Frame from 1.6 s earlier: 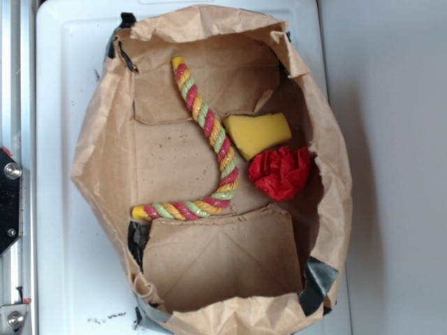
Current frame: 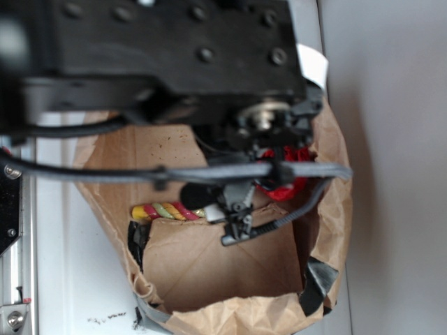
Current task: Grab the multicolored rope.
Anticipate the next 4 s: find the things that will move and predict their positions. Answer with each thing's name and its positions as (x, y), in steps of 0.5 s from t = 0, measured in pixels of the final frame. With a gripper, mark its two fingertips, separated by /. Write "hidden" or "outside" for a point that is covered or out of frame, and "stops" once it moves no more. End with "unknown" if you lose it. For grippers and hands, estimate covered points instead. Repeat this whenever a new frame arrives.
multicolored twisted rope: (212, 154) (212, 154) (212, 154) (212, 154) (212, 157) (208, 162) (180, 146) (179, 110) (193, 78)
black robot gripper: (228, 207)/(215, 115) (231, 219)/(218, 130) (234, 232)/(221, 144) (236, 237)/(224, 157) (235, 232)/(226, 175) (227, 209)/(222, 188) (194, 188)/(187, 167) (183, 132)/(177, 108) (200, 93)/(196, 68)

